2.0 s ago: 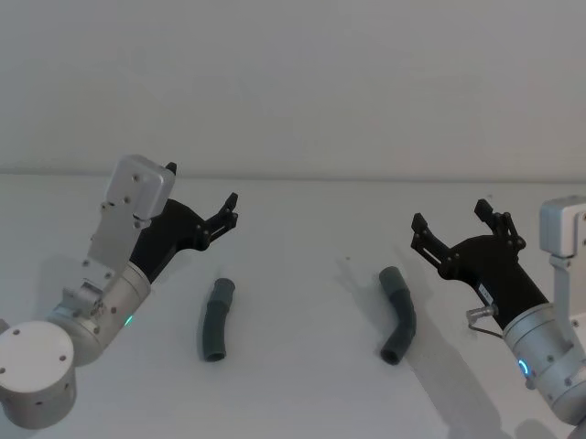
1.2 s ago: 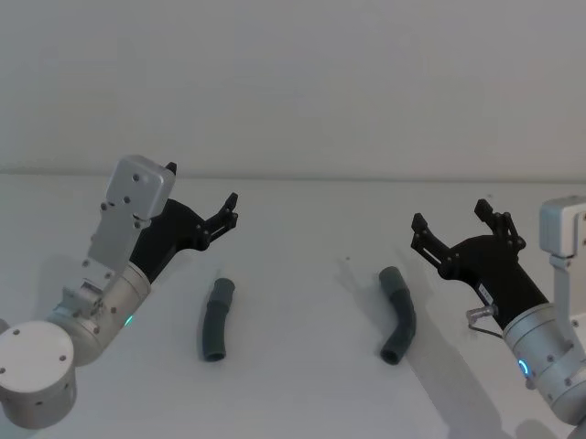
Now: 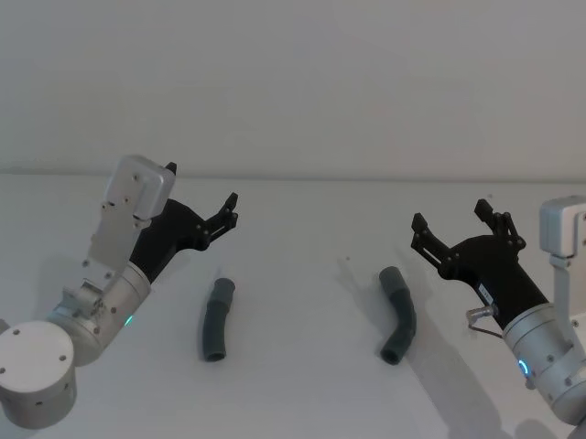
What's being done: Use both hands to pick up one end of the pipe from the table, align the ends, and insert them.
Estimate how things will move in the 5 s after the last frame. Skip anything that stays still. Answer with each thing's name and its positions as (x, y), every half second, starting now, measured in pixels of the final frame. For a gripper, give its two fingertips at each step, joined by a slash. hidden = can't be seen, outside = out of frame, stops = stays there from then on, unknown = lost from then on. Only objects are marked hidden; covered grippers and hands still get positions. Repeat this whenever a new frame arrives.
robot's left gripper: (176, 167)/(234, 198) (177, 169)/(234, 200) (191, 204)/(248, 234) (191, 242)/(250, 268) (189, 274)/(248, 297) (194, 292)/(252, 315) (198, 302)/(256, 324) (195, 303)/(253, 324) (194, 301)/(253, 320) (199, 296)/(256, 316) (202, 296)/(259, 315)

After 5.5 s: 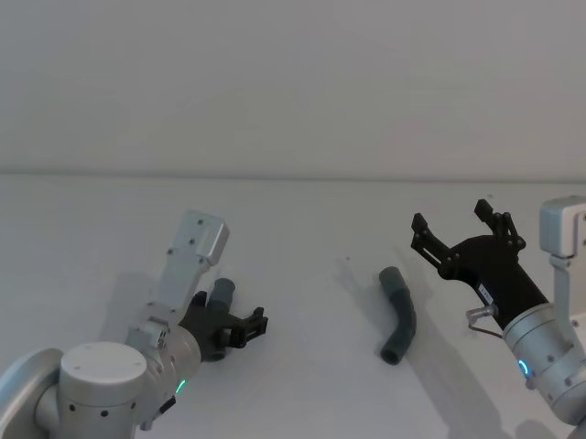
robot's left gripper: (205, 297)/(258, 315) (217, 300)/(247, 310) (222, 302)/(242, 309) stops
robot's right gripper: (418, 215)/(480, 200) (418, 215)/(480, 200) (418, 215)/(480, 200) (418, 223)/(480, 207) (413, 262)/(473, 244) (391, 289)/(449, 273) (382, 293)/(438, 277) (380, 292)/(435, 276) (383, 294)/(436, 279) (385, 296)/(439, 282) (390, 295)/(434, 284)

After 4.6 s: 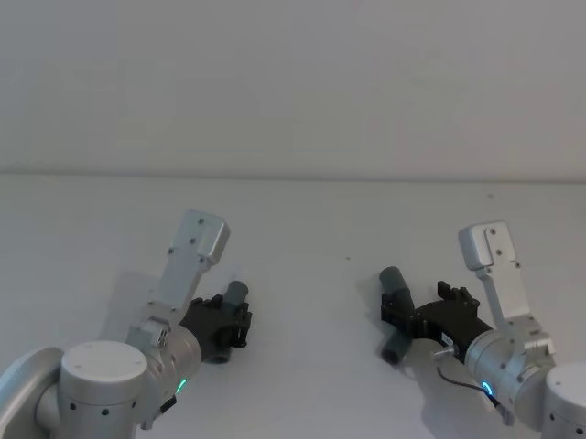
gray pipe with white connector: (225, 319) (225, 319) (225, 319) (225, 319) (228, 314) (233, 289) (233, 271) (234, 274) (235, 281) (238, 290) (244, 302)
bent gray pipe: (400, 315) (406, 314) (409, 313) (411, 312) (412, 303) (410, 284) (410, 283) (414, 296) (418, 311) (421, 322) (418, 321)
robot's left gripper: (222, 302)/(242, 309) (222, 302)/(242, 309) (222, 302)/(242, 309) (222, 302)/(242, 309) (225, 297)/(245, 305) (232, 272)/(251, 282) (237, 252)/(254, 265) (238, 254)/(253, 269) (240, 265)/(253, 282) (250, 276)/(261, 294) (258, 296)/(267, 314)
robot's right gripper: (385, 296)/(439, 282) (393, 294)/(431, 284) (404, 292)/(421, 287) (405, 292)/(420, 288) (402, 278)/(417, 273) (396, 255)/(411, 249) (390, 256)/(402, 245) (387, 274)/(396, 259) (391, 304)/(397, 284) (393, 314)/(399, 293) (391, 311)/(396, 290)

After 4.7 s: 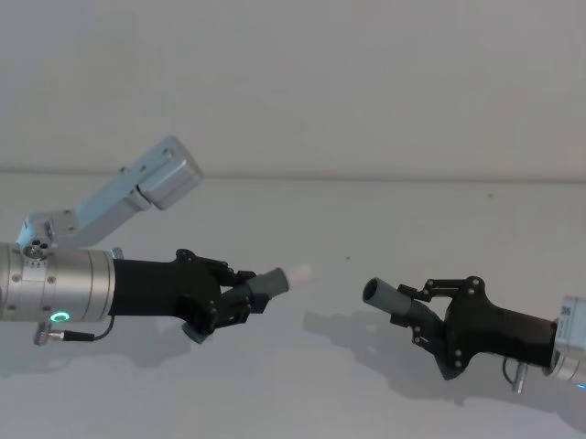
gray pipe with white connector: (242, 297) (245, 306) (248, 313) (248, 313) (249, 314) (252, 319) (253, 326) (250, 330) (251, 333) stops
bent gray pipe: (419, 321) (416, 321) (413, 322) (411, 324) (410, 326) (407, 328) (404, 328) (402, 331) (395, 338) (389, 336) (386, 334)
robot's left gripper: (253, 284)/(264, 302) (260, 300)/(268, 318) (261, 302)/(268, 319) (260, 302)/(268, 319) (261, 302)/(268, 319) (265, 310)/(272, 326) (265, 318)/(271, 333) (262, 321)/(268, 335) (262, 324)/(269, 338) stops
robot's right gripper: (393, 312)/(398, 292) (389, 312)/(394, 291) (385, 321)/(389, 299) (383, 323)/(387, 302) (383, 324)/(386, 303) (377, 331)/(380, 310) (375, 329)/(378, 308) (373, 333)/(376, 312) (366, 340)/(368, 320) (360, 339)/(362, 318) (357, 337)/(359, 316)

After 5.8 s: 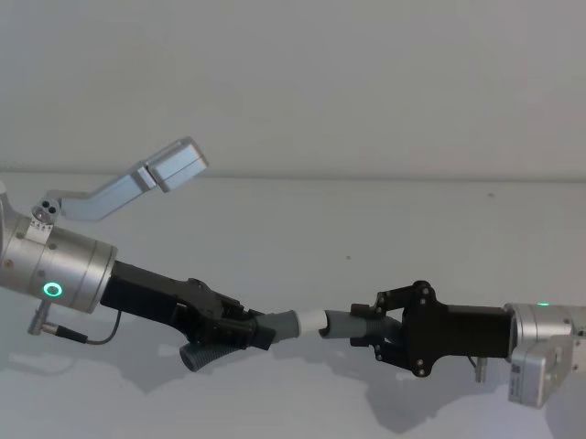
bent gray pipe: (381, 330) (379, 327) (378, 326) (377, 326) (376, 325) (374, 327) (373, 328) (371, 327) (369, 323) stops
robot's right gripper: (351, 335)/(352, 315) (349, 331)/(350, 310) (348, 330)/(350, 309) (347, 334)/(348, 312) (345, 331)/(346, 310) (342, 333)/(343, 312) (343, 334)/(343, 313) (341, 334)/(342, 313) (338, 328)/(339, 307) stops

